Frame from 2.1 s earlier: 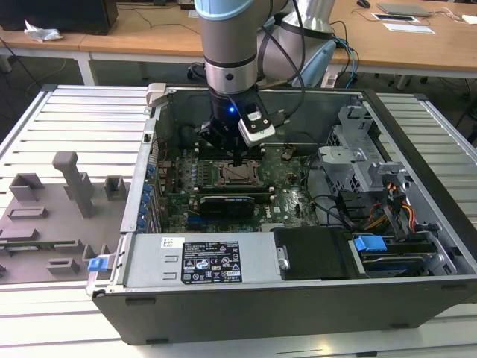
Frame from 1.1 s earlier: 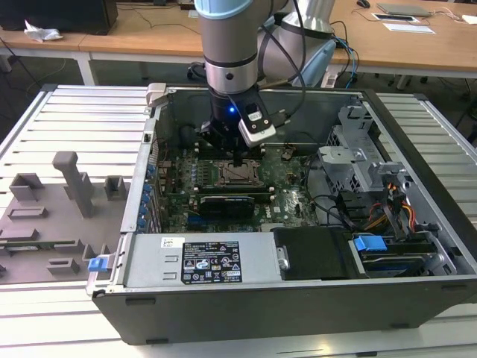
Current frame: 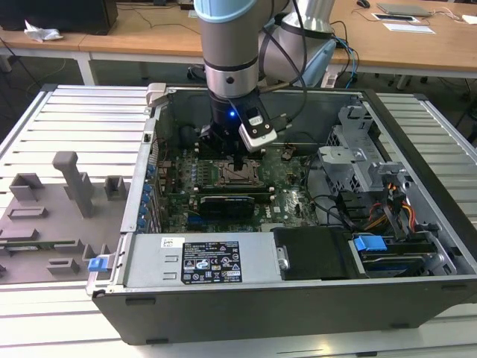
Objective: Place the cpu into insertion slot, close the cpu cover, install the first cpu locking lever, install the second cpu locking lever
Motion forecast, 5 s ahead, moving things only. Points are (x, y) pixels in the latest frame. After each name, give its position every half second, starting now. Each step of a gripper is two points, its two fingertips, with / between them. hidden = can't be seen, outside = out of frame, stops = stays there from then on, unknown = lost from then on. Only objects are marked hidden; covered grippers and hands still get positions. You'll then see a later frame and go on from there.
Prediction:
gripper: (239, 168)/(239, 168) (239, 170)/(239, 170) (240, 172)/(239, 172) (239, 175)/(239, 175) (239, 175)/(239, 175) (239, 176)/(238, 176) (237, 177)/(237, 177) (236, 177)/(236, 177) (235, 178)/(235, 178) stops

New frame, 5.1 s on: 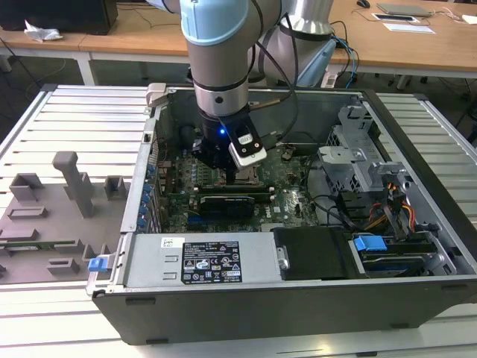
gripper: (232, 180)/(232, 180) (231, 182)/(231, 182) (230, 183)/(229, 183) (227, 185)/(227, 185) (224, 187)/(224, 187) (222, 185)/(221, 185) (220, 185)/(219, 185) (218, 183)/(218, 183) (217, 183)/(217, 183) (217, 181)/(217, 181) (218, 178)/(217, 178)

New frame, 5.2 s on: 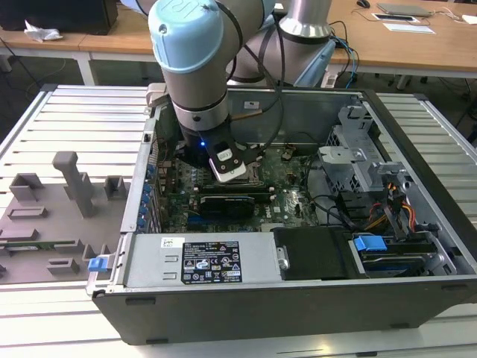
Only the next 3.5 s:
gripper: (218, 177)/(217, 177) (218, 176)/(217, 176) (221, 177)/(220, 177) (230, 179)/(230, 178) (234, 178)/(233, 178) (241, 175)/(241, 175) (241, 169)/(240, 169) (241, 168)/(241, 168)

